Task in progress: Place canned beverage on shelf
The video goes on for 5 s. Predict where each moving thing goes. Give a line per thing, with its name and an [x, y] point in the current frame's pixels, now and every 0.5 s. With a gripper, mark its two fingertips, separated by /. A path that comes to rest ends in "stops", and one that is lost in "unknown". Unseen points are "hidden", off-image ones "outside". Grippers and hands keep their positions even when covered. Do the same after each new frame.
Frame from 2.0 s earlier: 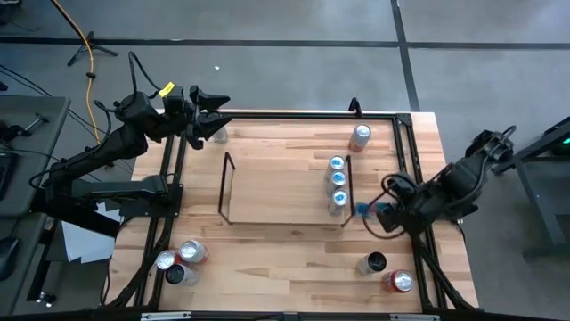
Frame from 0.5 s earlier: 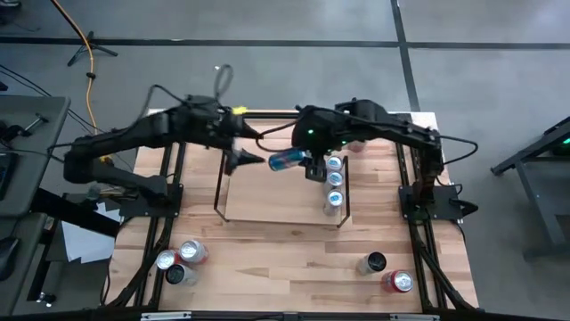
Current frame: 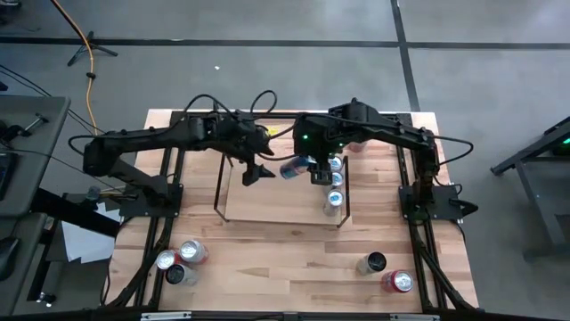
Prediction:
blue beverage can: [297, 167] [290, 184] [289, 184] [289, 184] [292, 183] [295, 183] stops
robot's left gripper: [272, 155]/[273, 173] [266, 158]/[267, 175] [279, 172]/[280, 186] [288, 175]/[288, 188] [292, 180]/[292, 190] [291, 183]/[292, 190] [292, 184]/[293, 191] [292, 185]/[293, 192] [294, 184]/[295, 191] [295, 182]/[295, 189] [295, 179]/[295, 187]
robot's right gripper: [308, 170]/[309, 156] [300, 186]/[300, 173] [300, 185]/[300, 171] [297, 184]/[297, 170] [299, 187]/[299, 173] [295, 188]/[296, 167] [302, 170]/[305, 151] [312, 157]/[313, 156] [311, 168]/[311, 168] [301, 173]/[301, 173] [299, 178]/[299, 178]

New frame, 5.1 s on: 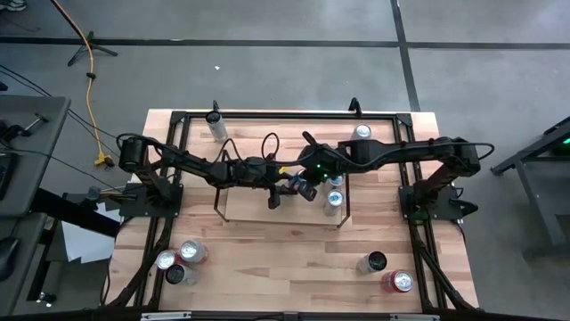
robot's left gripper: [294, 179]/[295, 187] [294, 178]/[295, 189] [292, 174]/[294, 190] [278, 165]/[280, 183] [248, 126]/[256, 142] [237, 116]/[245, 131] stops
robot's right gripper: [299, 177]/[299, 177] [291, 181]/[291, 181] [291, 181]/[291, 181] [291, 170]/[291, 170] [290, 171]/[290, 162] [299, 186]/[296, 164] [298, 170]/[292, 148] [305, 188]/[292, 170] [302, 192]/[289, 175] [299, 188]/[292, 176] [297, 187]/[299, 174]

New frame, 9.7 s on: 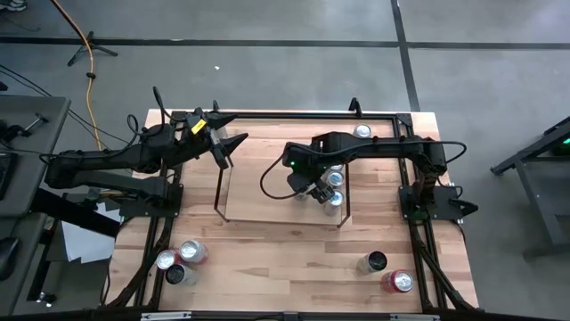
robot's right gripper: [307, 193]/[295, 177] [303, 187]/[299, 173] [298, 186]/[306, 175] [304, 185]/[312, 174] [301, 185]/[309, 173] [301, 185]/[308, 172] [301, 185]/[308, 172] [299, 186]/[309, 170] [303, 186]/[305, 167] [306, 187]/[302, 168] [307, 187]/[298, 169]

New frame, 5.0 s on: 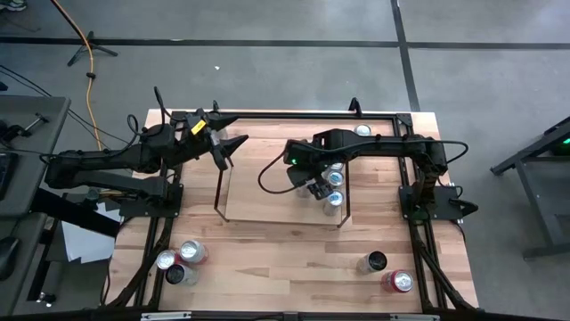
blue beverage can: [303, 185] [303, 185] [303, 185] [303, 185] [303, 185] [304, 186] [310, 189] [315, 202] [325, 208] [329, 212] [330, 213]
robot's right gripper: [307, 187]/[298, 169] [298, 186]/[292, 167] [310, 187]/[303, 169] [310, 189]/[300, 172] [307, 187]/[299, 174] [304, 186]/[301, 172] [306, 190]/[310, 177] [310, 213]/[311, 199] [324, 216]/[326, 201] [329, 217]/[330, 202] [330, 215]/[332, 200]

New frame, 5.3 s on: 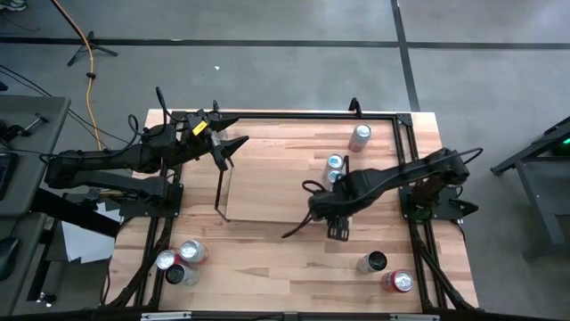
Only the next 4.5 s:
robot's left gripper: [239, 119]/[247, 135] [239, 119]/[247, 135] [239, 119]/[247, 135] [239, 119]/[247, 135] [239, 119]/[247, 135] [259, 144]/[262, 159] [298, 194]/[298, 194] [311, 209]/[311, 209] [318, 212]/[318, 212] [322, 212]/[322, 212]
robot's right gripper: [333, 220]/[336, 206] [331, 218]/[334, 204] [330, 217]/[334, 201] [336, 216]/[340, 199] [348, 200]/[351, 184] [366, 188]/[366, 187] [364, 176]/[364, 176] stops

